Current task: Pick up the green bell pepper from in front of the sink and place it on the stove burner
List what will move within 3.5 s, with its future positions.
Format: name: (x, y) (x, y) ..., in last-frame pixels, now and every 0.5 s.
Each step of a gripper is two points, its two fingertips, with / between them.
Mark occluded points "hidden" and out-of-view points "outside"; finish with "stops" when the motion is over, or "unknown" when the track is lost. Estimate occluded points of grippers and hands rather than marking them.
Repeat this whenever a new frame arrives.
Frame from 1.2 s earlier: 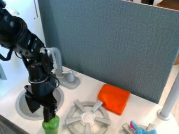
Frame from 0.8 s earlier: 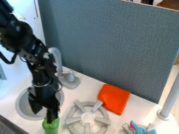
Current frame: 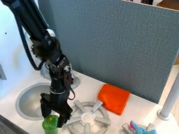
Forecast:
green bell pepper: (51, 125) (51, 126) (51, 128) (63, 119) (78, 112) (87, 112) (89, 113) (89, 112)
black robot gripper: (46, 118)/(59, 127) (48, 119)/(56, 124) (48, 121)/(51, 124) (57, 111)/(60, 113) (71, 104)/(74, 107) (83, 105)/(86, 107) (86, 105)/(89, 108) (80, 103)/(89, 110)

